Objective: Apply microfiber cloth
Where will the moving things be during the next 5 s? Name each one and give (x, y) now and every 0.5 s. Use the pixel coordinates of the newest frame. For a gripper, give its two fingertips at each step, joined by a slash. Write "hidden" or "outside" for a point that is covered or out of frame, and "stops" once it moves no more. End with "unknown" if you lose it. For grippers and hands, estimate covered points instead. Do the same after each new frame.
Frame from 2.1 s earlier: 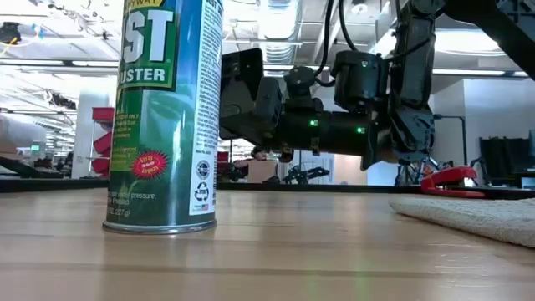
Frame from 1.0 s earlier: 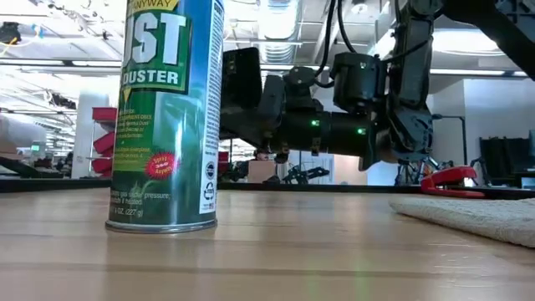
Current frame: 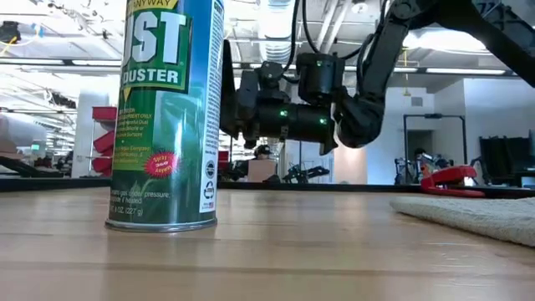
black smartphone: (217, 84) (217, 84) (217, 84) (217, 84) (217, 84) (217, 84) (217, 84) (251, 75) (323, 81) (343, 86) (350, 90)
right gripper: (206, 109)/(210, 104) (206, 109)/(210, 104) (206, 109)/(210, 104) (206, 109)/(210, 104) (206, 109)/(210, 104) (206, 109)/(210, 104) (206, 109)/(211, 104) (237, 102)/(241, 97) (312, 108)/(315, 103) (333, 112)/(336, 107) (341, 114)/(344, 109)

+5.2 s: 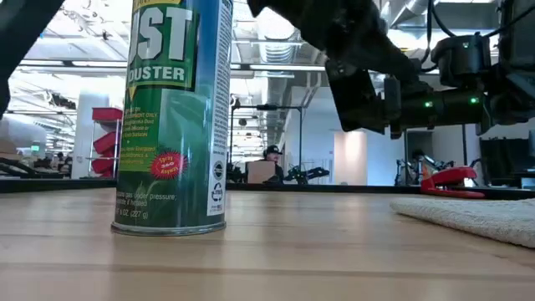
grey microfiber cloth: (481, 218) (481, 218) (481, 218) (481, 218) (481, 218) (481, 218) (482, 219) (476, 217) (444, 202) (393, 176) (355, 176)
left gripper: (417, 79)/(420, 69) (419, 119)/(425, 112) (435, 143)/(441, 137) (448, 173)/(455, 168) (445, 171)/(452, 166) (437, 185)/(447, 179) (432, 200)/(444, 195) (411, 205)/(426, 201) (379, 176)/(388, 173) (349, 115)/(356, 113) (322, 106)/(329, 103)

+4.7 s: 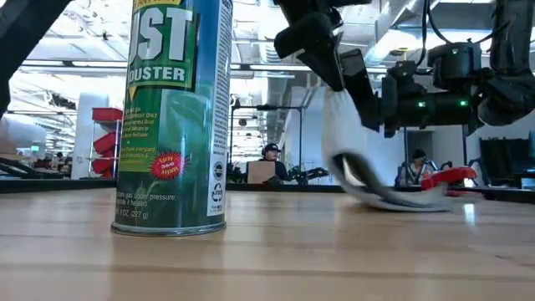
black smartphone: (351, 89) (351, 89) (351, 89) (351, 89) (351, 90) (351, 88) (349, 83) (344, 74) (335, 66) (332, 63) (330, 66)
grey microfiber cloth: (372, 166) (344, 183) (324, 197) (323, 198) (337, 198) (336, 174) (324, 133) (319, 88) (318, 68) (320, 67) (328, 46)
left gripper: (337, 91)/(344, 89) (312, 115)/(319, 113) (290, 141)/(301, 138) (284, 177)/(298, 173) (300, 195)/(312, 191) (312, 161)/(321, 157) (314, 108)/(322, 105) (321, 65)/(327, 61) (331, 49)/(337, 43) (340, 53)/(345, 46) (341, 38)/(346, 31)
right gripper: (342, 113)/(345, 108) (342, 113)/(345, 108) (342, 113)/(345, 108) (342, 113)/(345, 108) (342, 114)/(345, 109) (342, 112)/(345, 107) (339, 108)/(342, 103) (331, 102)/(334, 97) (322, 94)/(325, 89) (320, 90)/(323, 85) (319, 95)/(322, 90)

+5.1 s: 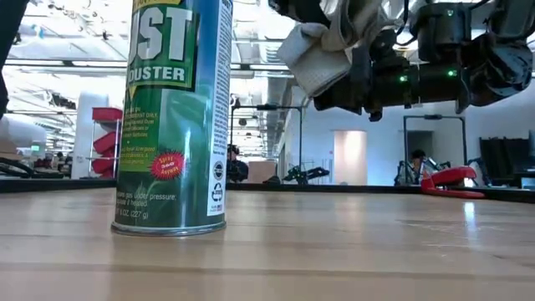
black smartphone: (329, 67) (329, 66) (330, 65) (331, 67) (330, 62) (330, 68) (329, 61) (329, 65) (336, 66) (347, 71) (347, 73)
grey microfiber cloth: (330, 41) (336, 60) (338, 52) (338, 61) (344, 46) (342, 54) (347, 33) (343, 7) (303, 33) (249, 100) (240, 156)
left gripper: (341, 33)/(346, 27) (354, 45)/(358, 38) (350, 47)/(354, 41) (355, 47)/(359, 40) (355, 39)/(359, 33) (356, 45)/(359, 38) (357, 31)/(360, 24) (344, 10)/(347, 4) (300, 27)/(304, 21) (235, 78)/(240, 73) (205, 138)/(209, 132)
right gripper: (318, 96)/(322, 91) (318, 95)/(322, 90) (319, 92)/(322, 87) (320, 96)/(323, 91) (319, 89)/(322, 84) (319, 96)/(322, 91) (318, 88)/(321, 83) (320, 93)/(323, 88) (328, 95)/(331, 90) (338, 100)/(341, 95) (338, 103)/(341, 98)

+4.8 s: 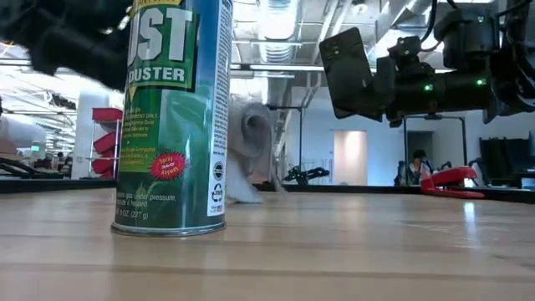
green air duster can: (176, 107) (176, 107) (176, 107) (165, 107) (149, 107) stops
black smartphone: (347, 73) (347, 74) (346, 74) (344, 71) (318, 77) (278, 72) (269, 23) (262, 13) (267, 5) stops
grey microfiber cloth: (237, 146) (246, 170) (259, 166) (268, 165) (267, 185) stops
left gripper: (205, 120)/(209, 114) (205, 167)/(210, 160) (210, 149)/(219, 139) (208, 73)/(228, 62) (193, 12)/(224, 6) (190, 12)/(213, 4) (196, 17)/(201, 2) (249, 28)/(249, 0) (263, 18)/(261, 0) (261, 16)/(259, 1) (259, 13)/(257, 2)
right gripper: (338, 103)/(341, 98) (338, 104)/(341, 99) (338, 104)/(341, 99) (338, 103)/(342, 98) (318, 106)/(322, 100) (286, 91)/(288, 81) (286, 40)/(283, 24) (273, 28)/(271, 14) (281, 19)/(279, 6) stops

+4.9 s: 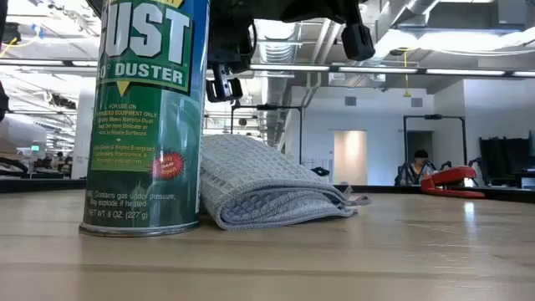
black smartphone: (267, 5) (265, 4) (264, 5) (263, 6) (260, 4) (258, 3) (260, 9) (263, 34) (252, 48) (244, 29) hidden
left gripper: (259, 13)/(257, 2) (259, 12)/(257, 1) (259, 12)/(257, 2) (259, 12)/(256, 2) (258, 10)/(254, 1) (256, 11)/(251, 2) (254, 19)/(248, 10) (259, 37)/(254, 30) (248, 46)/(244, 41) (239, 30)/(235, 24) outside
right gripper: (281, 19)/(279, 6) (278, 19)/(277, 5) (277, 20)/(275, 6) (276, 21)/(275, 7) (274, 18)/(271, 3) (275, 15)/(270, 0) (283, 10)/(272, 0) outside outside outside outside

